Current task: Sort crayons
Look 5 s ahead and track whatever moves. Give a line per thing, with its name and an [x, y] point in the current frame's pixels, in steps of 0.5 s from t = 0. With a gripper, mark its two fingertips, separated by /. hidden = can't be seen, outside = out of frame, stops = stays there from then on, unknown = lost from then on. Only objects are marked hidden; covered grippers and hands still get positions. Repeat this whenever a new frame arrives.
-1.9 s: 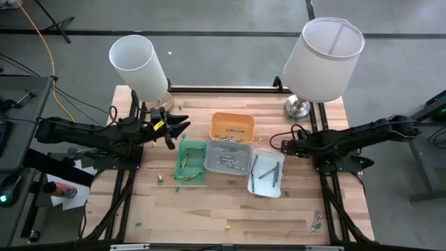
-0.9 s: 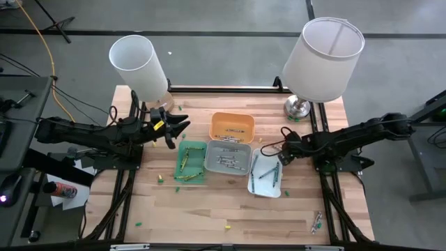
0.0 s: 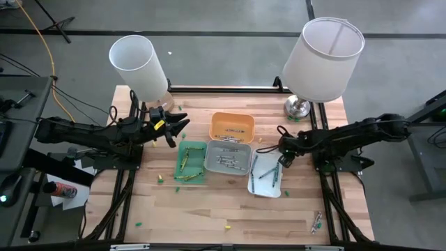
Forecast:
orange crayon with grey wrapper: hidden [282, 132] [262, 120] [231, 117] [220, 120] [220, 121] [220, 121] [218, 123] [215, 126] hidden hidden
robot's left gripper: [188, 115]/[190, 120] [183, 109]/[186, 114] [183, 109]/[185, 114] [215, 117]/[217, 124] [220, 115]/[221, 122] [224, 118]/[225, 125] [223, 118]/[224, 122] [220, 114]/[220, 114] [206, 115]/[206, 115] [225, 134]/[225, 134] [233, 123]/[233, 123]
robot's right gripper: [285, 154]/[289, 149] [290, 150]/[290, 149] [271, 128]/[271, 128] [232, 120]/[232, 120] [223, 125]/[223, 125] [223, 125]/[223, 125] [223, 125]/[223, 125] [226, 121]/[228, 117] [246, 108]/[252, 101] [250, 110]/[257, 105] [250, 110]/[257, 105]

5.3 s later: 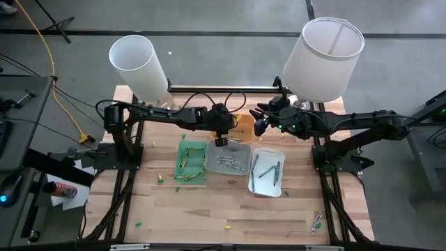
robot's left gripper: [230, 125]/[230, 128] [227, 118]/[228, 125] [205, 113]/[207, 122] [190, 119]/[191, 126] stops
robot's right gripper: [251, 110]/[257, 105] [251, 111]/[258, 106] [249, 116]/[255, 110] [246, 126]/[250, 119] [246, 126]/[250, 120] [249, 158]/[251, 152] [279, 205]/[285, 202] [303, 223]/[312, 221] [309, 229]/[317, 225] [307, 228]/[316, 225] [302, 229]/[310, 226]

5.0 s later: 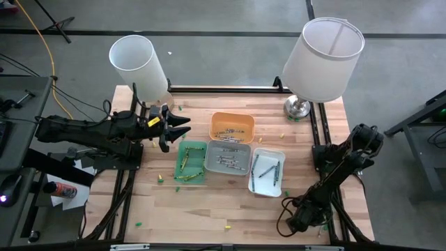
robot's left gripper: [190, 120]/[191, 127] [190, 120]/[191, 127] [191, 120]/[191, 127] [191, 120]/[191, 127] [190, 120]/[191, 127] [190, 120]/[191, 127] [190, 120]/[191, 127] [190, 120]/[191, 127] [180, 113]/[179, 121] [180, 113]/[180, 121] [190, 119]/[190, 127]
robot's right gripper: [302, 229]/[310, 226] [302, 229]/[312, 227] [302, 227]/[311, 225] [305, 215]/[314, 213] [305, 205]/[314, 202] [305, 205]/[300, 196] [302, 197]/[297, 189] [300, 194]/[300, 193] [301, 189]/[301, 189] [250, 169]/[250, 169] [226, 141]/[226, 141]

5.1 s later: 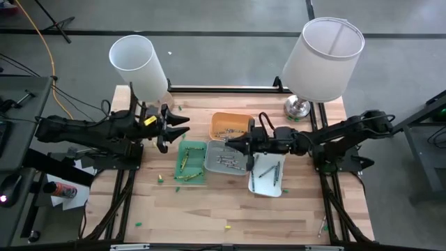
purple crayon with grey wrapper: [226, 140] hidden hidden hidden hidden [227, 157] stops
robot's right gripper: [226, 142]/[226, 142] [227, 155]/[227, 155] [230, 160]/[230, 159] [231, 154]/[231, 154] [231, 157]/[231, 157] [226, 161]/[228, 153] [242, 155]/[243, 146] [262, 154]/[266, 147] [260, 158]/[262, 151] [286, 220]/[286, 217] [324, 242]/[324, 241]

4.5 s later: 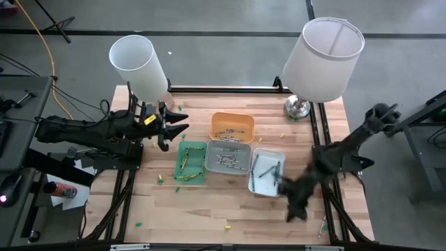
purple crayon with grey wrapper: [321, 227] hidden hidden hidden hidden hidden [280, 192] hidden hidden hidden hidden
robot's right gripper: [286, 220]/[286, 217] [324, 242]/[324, 241] [324, 231]/[324, 231] [323, 227]/[323, 227] [321, 225]/[321, 225] [317, 224]/[317, 224] [309, 208]/[309, 208] [302, 199]/[302, 199] [289, 207]/[291, 207] [283, 199]/[292, 200] [285, 198]/[293, 198]

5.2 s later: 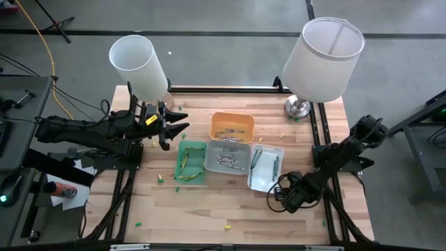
purple crayon with grey wrapper: hidden hidden hidden hidden hidden [223, 145] [217, 142] [211, 154] hidden hidden hidden
robot's right gripper: [289, 198]/[294, 198] [293, 197]/[293, 197] [291, 197]/[291, 197] [304, 171]/[304, 171] [261, 161]/[261, 161] [222, 140]/[222, 140] [219, 132]/[219, 132] [213, 157]/[213, 157] [215, 152]/[215, 152] [220, 156]/[220, 156] [223, 155]/[223, 154]

